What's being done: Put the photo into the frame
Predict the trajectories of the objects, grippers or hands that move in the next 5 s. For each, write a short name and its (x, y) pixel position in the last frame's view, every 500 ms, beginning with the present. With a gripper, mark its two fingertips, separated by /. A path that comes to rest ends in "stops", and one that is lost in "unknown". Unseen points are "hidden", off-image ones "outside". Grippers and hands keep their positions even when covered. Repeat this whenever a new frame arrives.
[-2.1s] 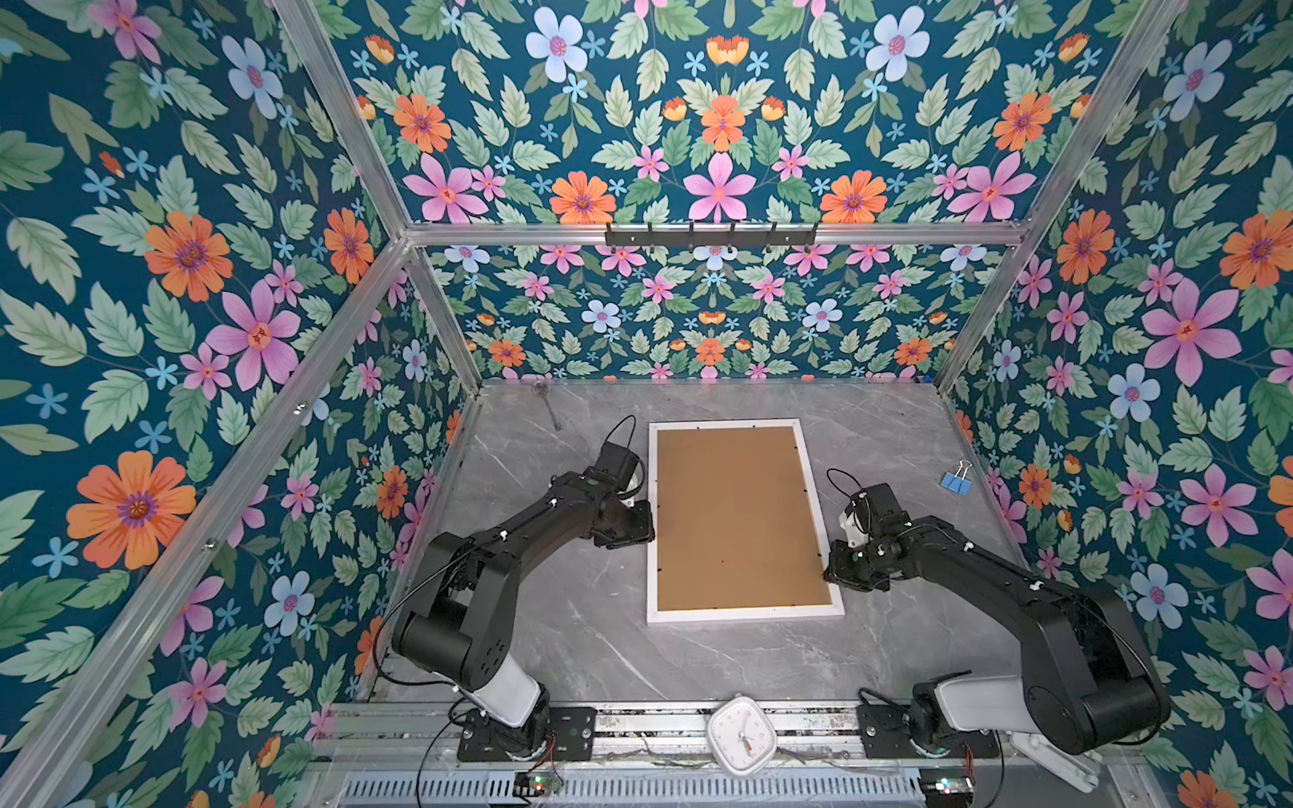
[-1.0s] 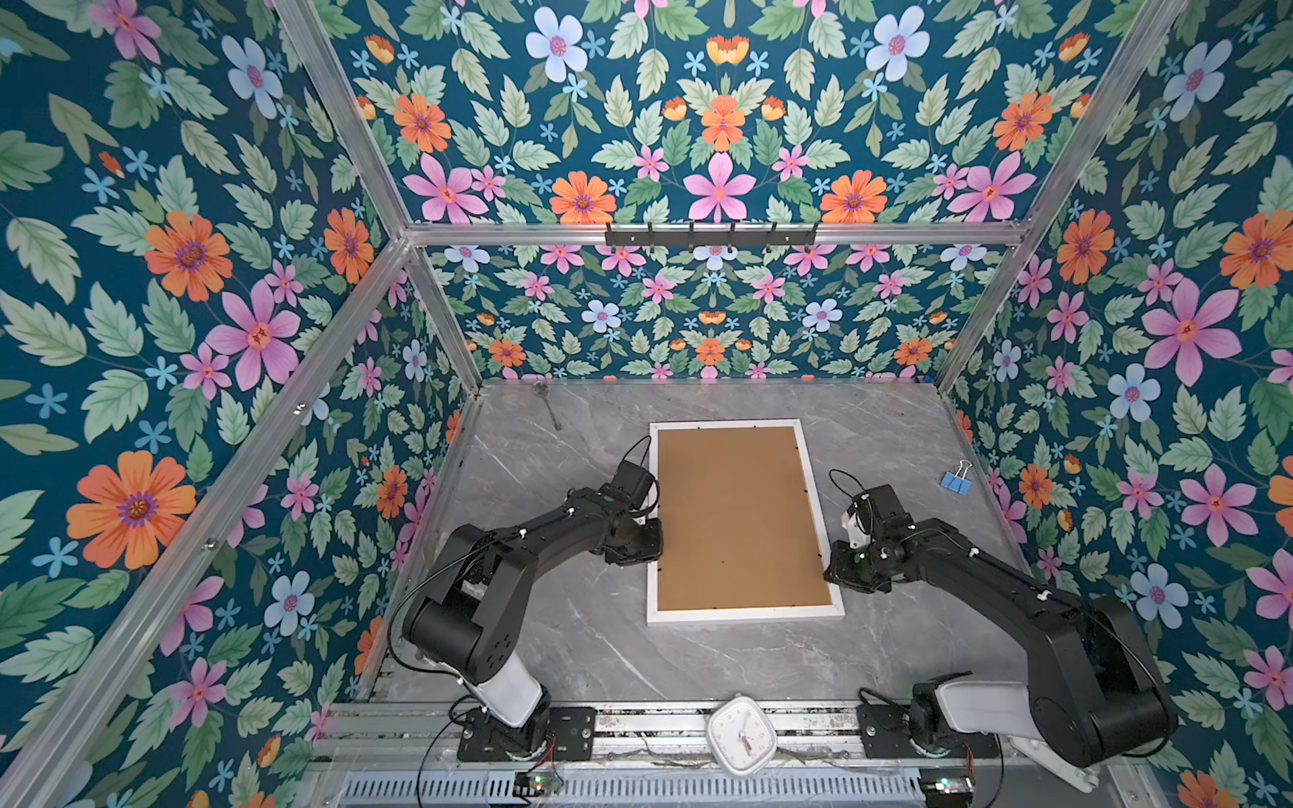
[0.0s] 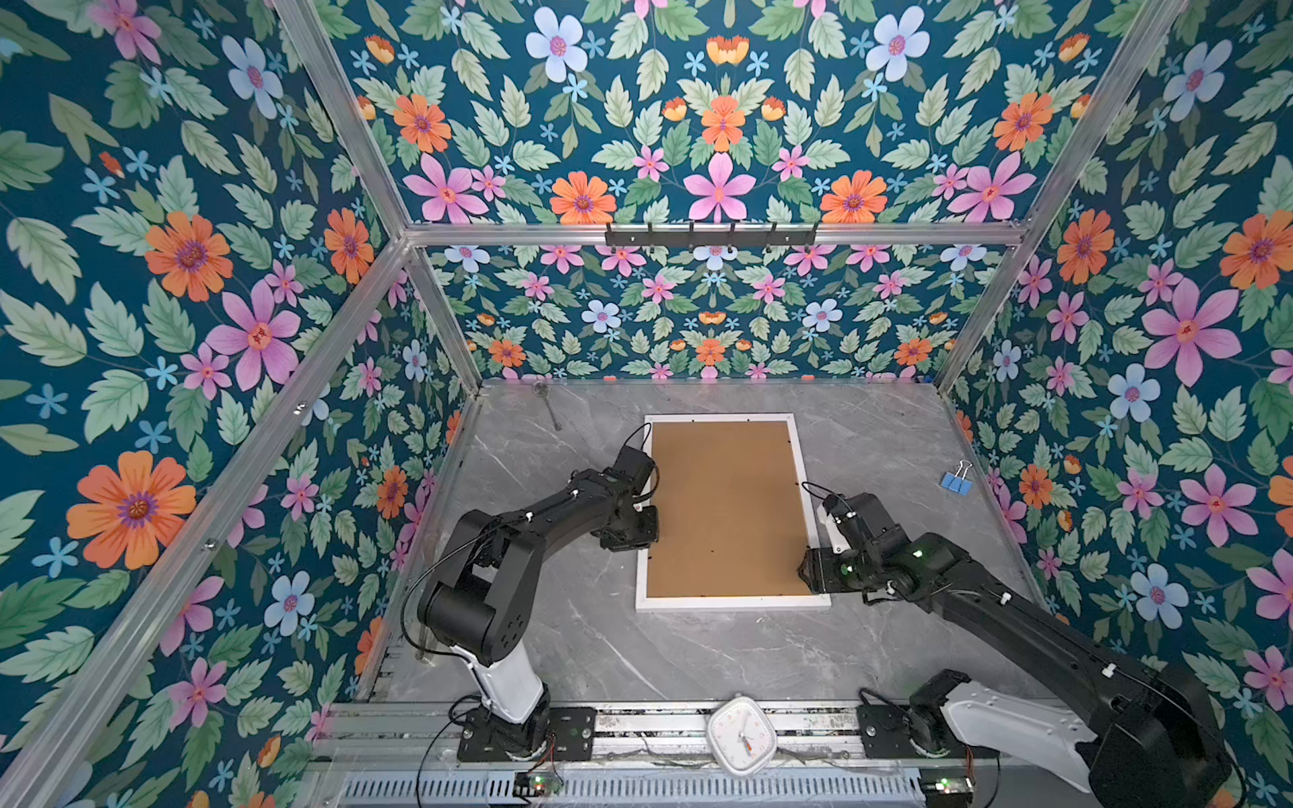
robot's right gripper: (799, 573)/(831, 571) (789, 583)/(828, 574) (780, 596)/(821, 580) stops

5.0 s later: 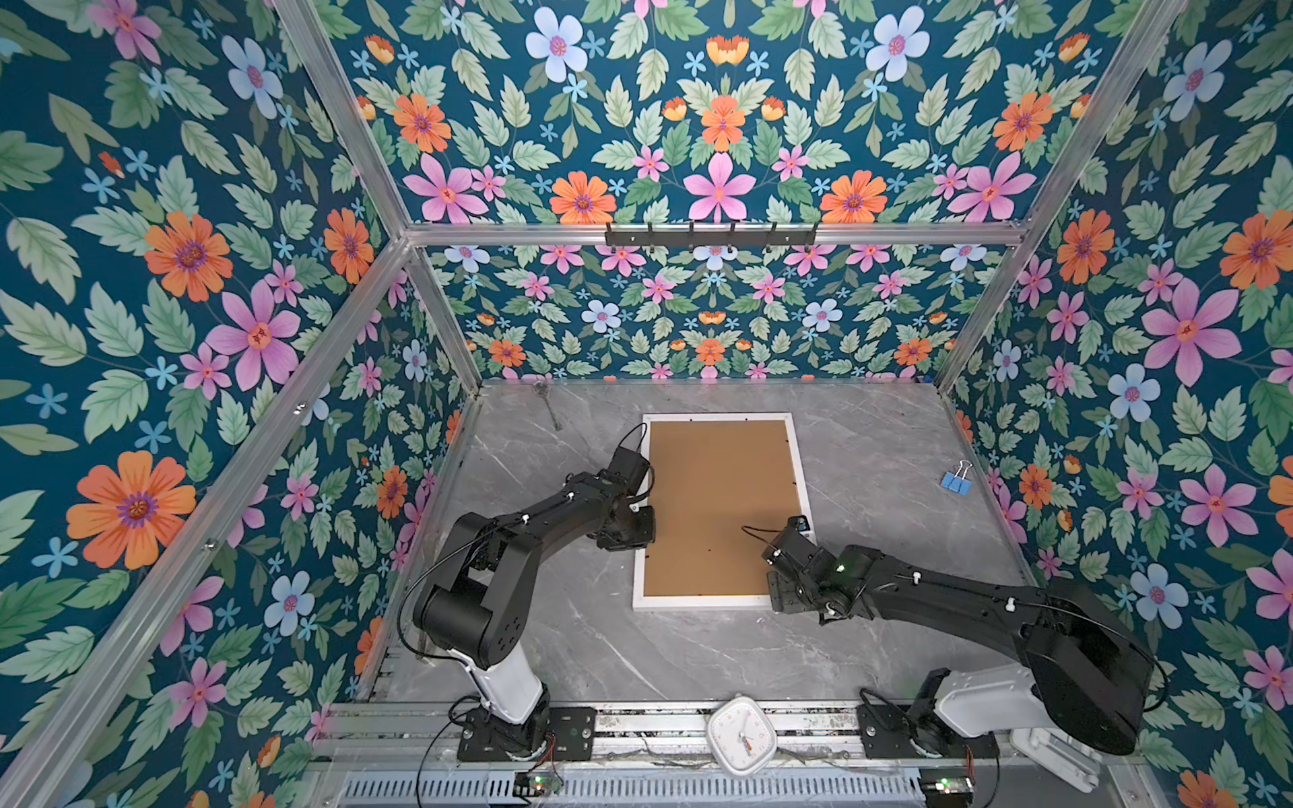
robot's left gripper: (640, 544)/(646, 544) (640, 544)/(646, 544) (640, 544)/(646, 544) (640, 544)/(646, 544) (640, 544)/(646, 543) (640, 544)/(646, 544) (640, 544)/(646, 544) (640, 544)/(646, 544) (640, 545)/(646, 544) (633, 545)/(652, 543) (659, 560)/(682, 557)
robot's right gripper: (777, 592)/(821, 586) (777, 590)/(821, 584) (777, 591)/(822, 586) (779, 590)/(824, 586) (779, 592)/(824, 587) (780, 590)/(824, 586) (780, 587)/(824, 584) (783, 575)/(828, 572) (814, 574)/(839, 577) stops

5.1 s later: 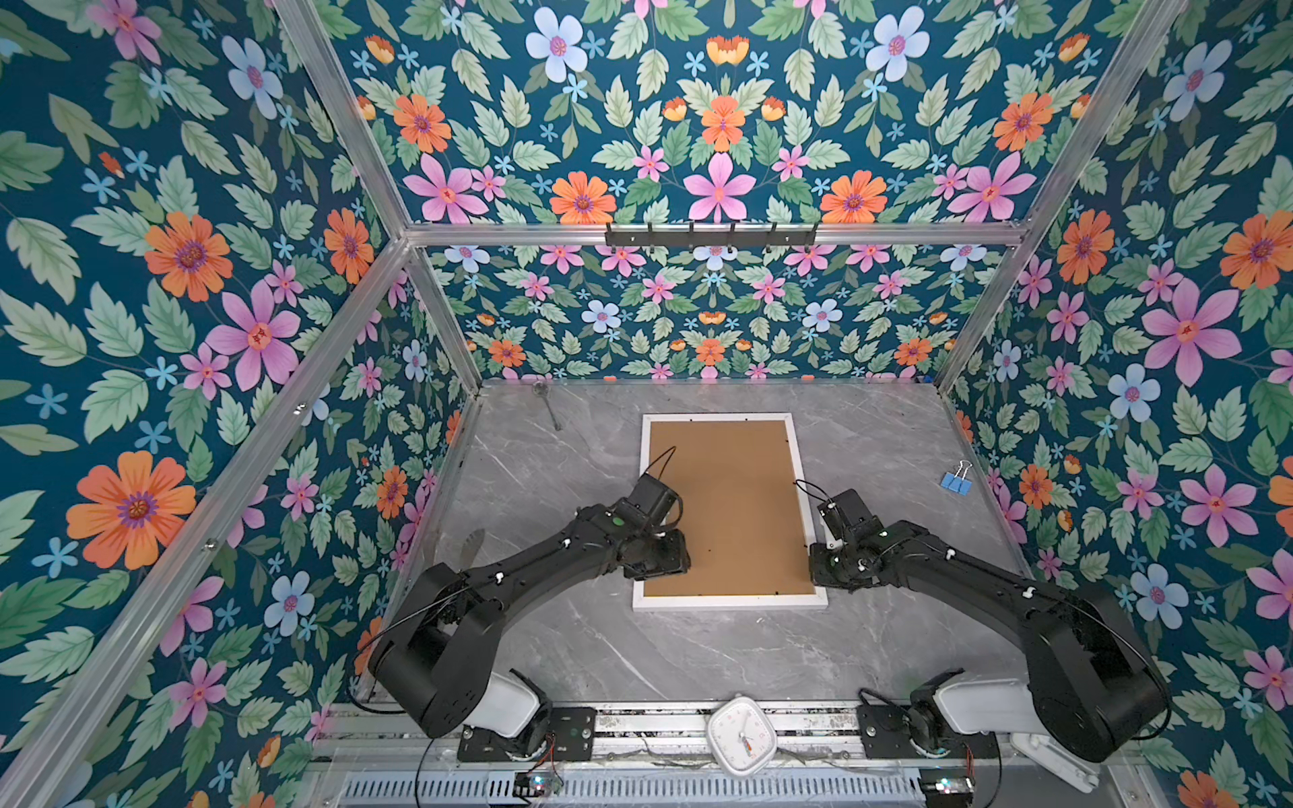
robot's left gripper: (665, 567)/(688, 563) (692, 590)/(715, 581) (702, 590)/(727, 584) (699, 595)/(724, 591) (699, 594)/(724, 591) (700, 593)/(725, 590) (700, 592)/(724, 589) (700, 590)/(724, 587) (688, 565)/(712, 562) (628, 532)/(645, 530) (629, 523)/(645, 522)

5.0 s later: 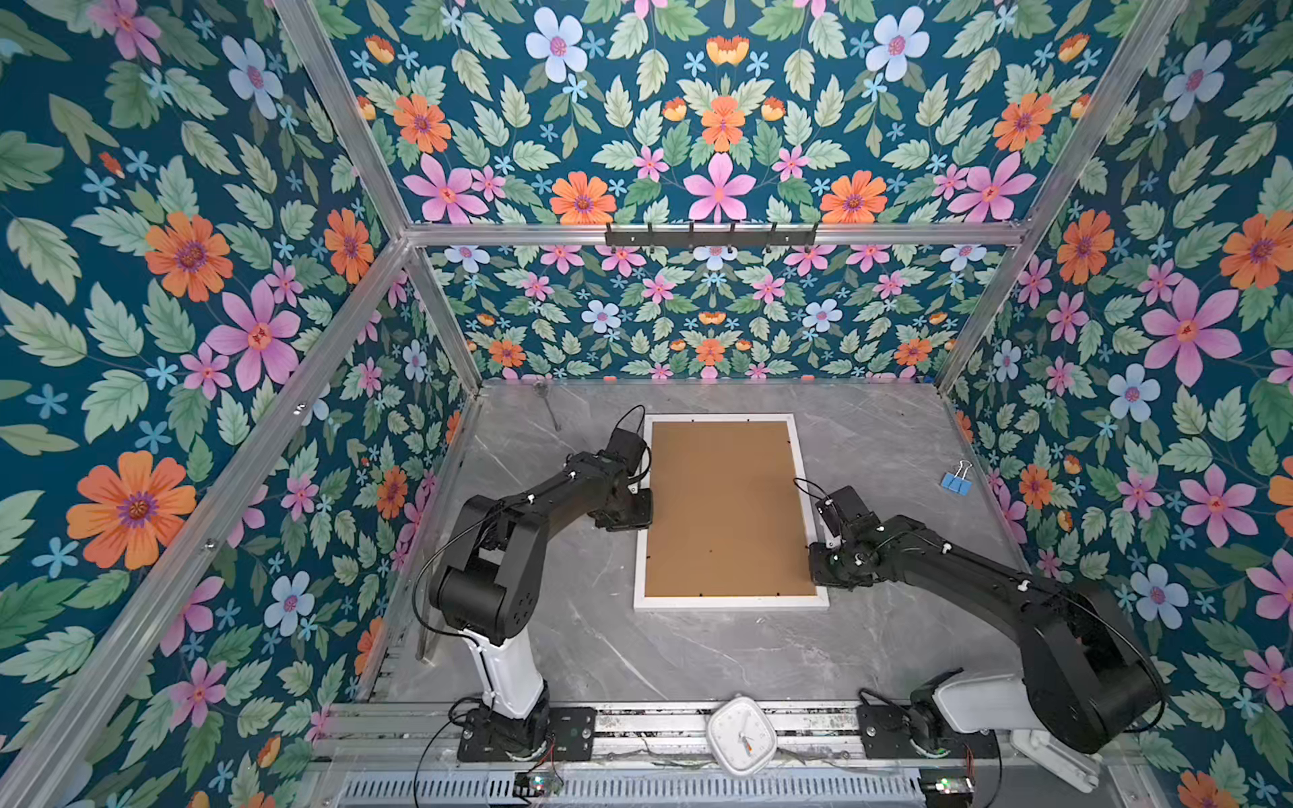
white picture frame with brown backing: (725, 507) (725, 507) (727, 529) stops
robot's left gripper: (630, 524)/(646, 523) (641, 527)/(645, 527) (639, 550)/(645, 549) (641, 561)/(647, 561) stops
robot's right gripper: (814, 576)/(821, 577) (814, 574)/(823, 575) (807, 522)/(829, 527) (781, 468)/(800, 476) (761, 430)/(775, 440) (749, 415)/(762, 427) (744, 426)/(757, 438) (744, 431)/(756, 442) stops

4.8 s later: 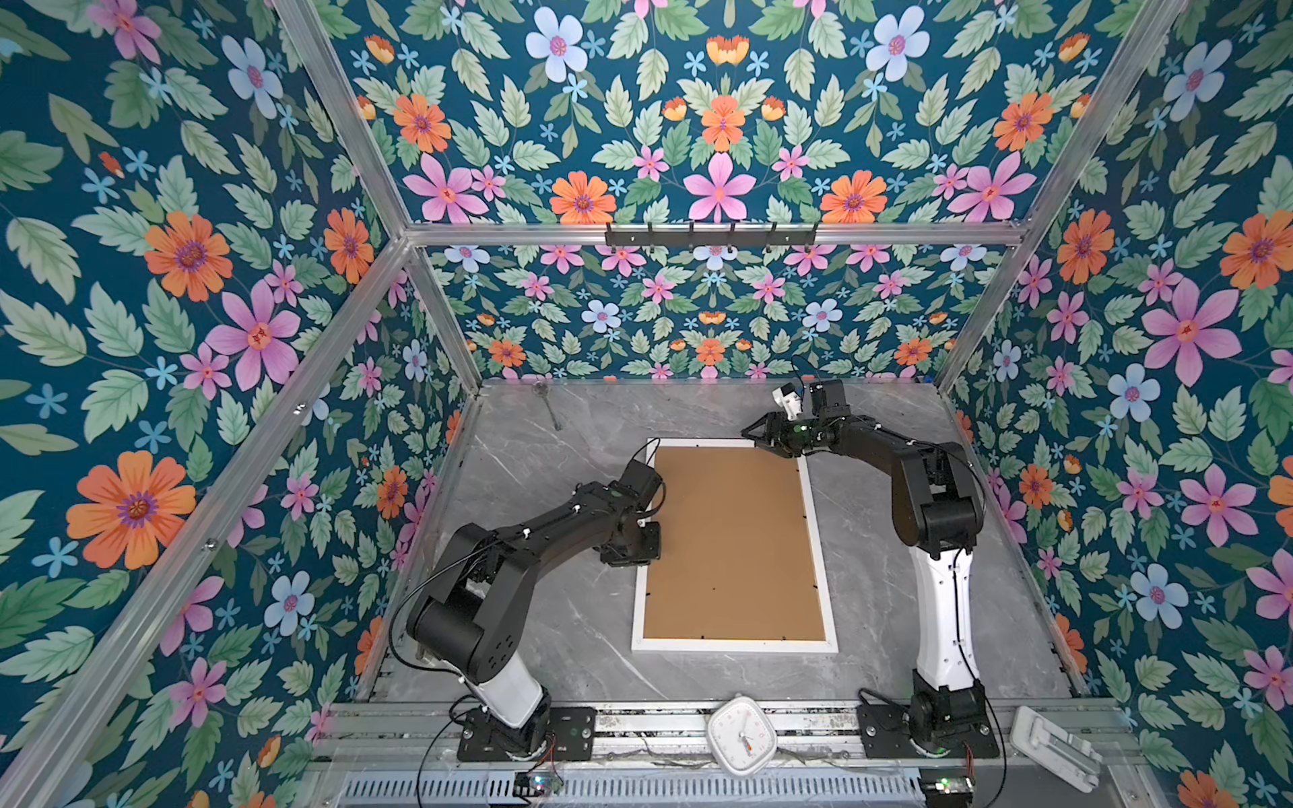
robot's left gripper: (643, 562)/(648, 562) (643, 562)/(648, 562) (643, 563)/(648, 562) (643, 563)/(648, 563) (643, 563)/(648, 563) (643, 563)/(648, 563) (643, 563)/(649, 562) (643, 563)/(649, 562) (639, 557)/(654, 556) (639, 518)/(659, 516) (651, 476)/(676, 473)
robot's right gripper: (745, 436)/(757, 445) (745, 437)/(757, 446) (745, 439)/(757, 448) (744, 440)/(757, 448) (744, 441)/(757, 449) (744, 442)/(758, 449) (743, 448)/(757, 455) (746, 445)/(761, 454) (767, 439)/(785, 448) (800, 480)/(822, 488) (813, 535)/(830, 543)

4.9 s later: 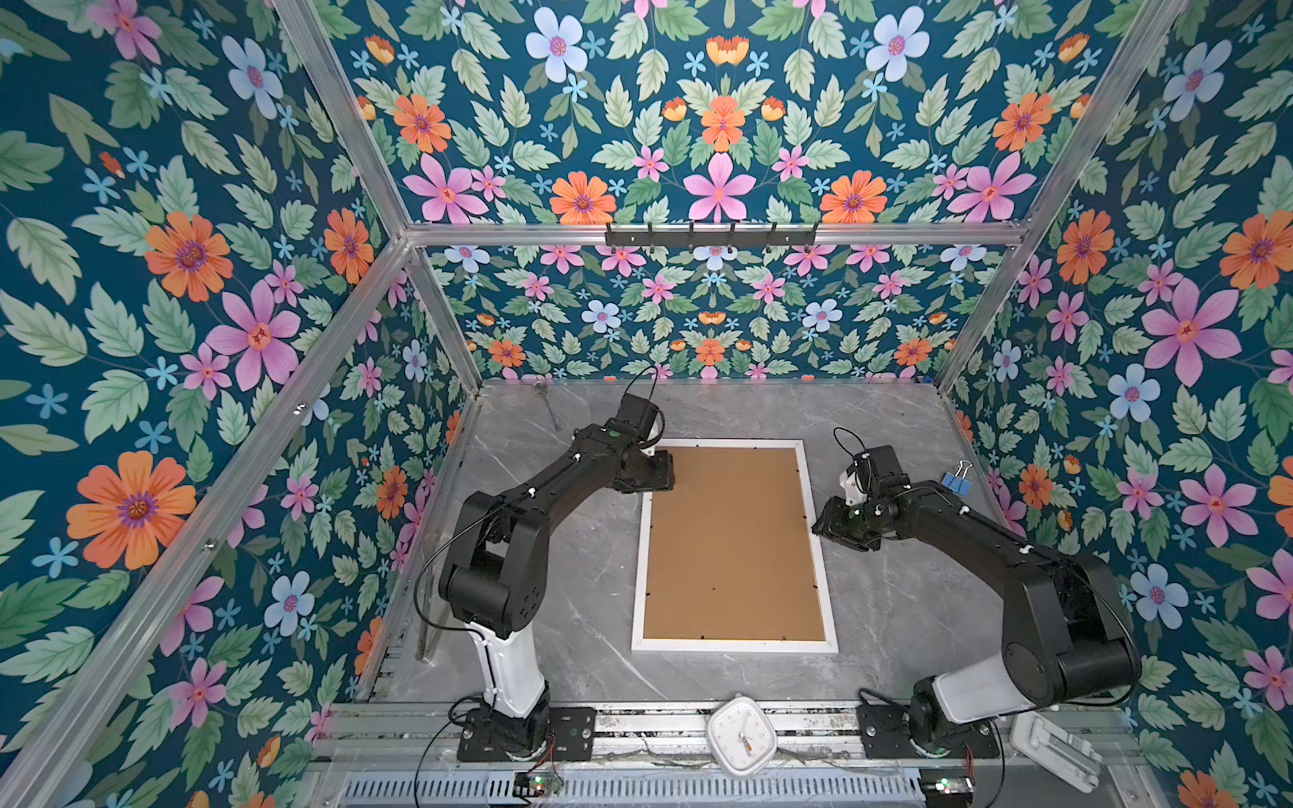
robot's left gripper: (648, 482)/(673, 480) (674, 446)/(693, 441) (688, 430)/(703, 426) (696, 437)/(707, 432) (697, 438)/(708, 433) (697, 441)/(705, 439) stops
robot's right gripper: (813, 530)/(831, 537) (814, 555)/(829, 561) stops

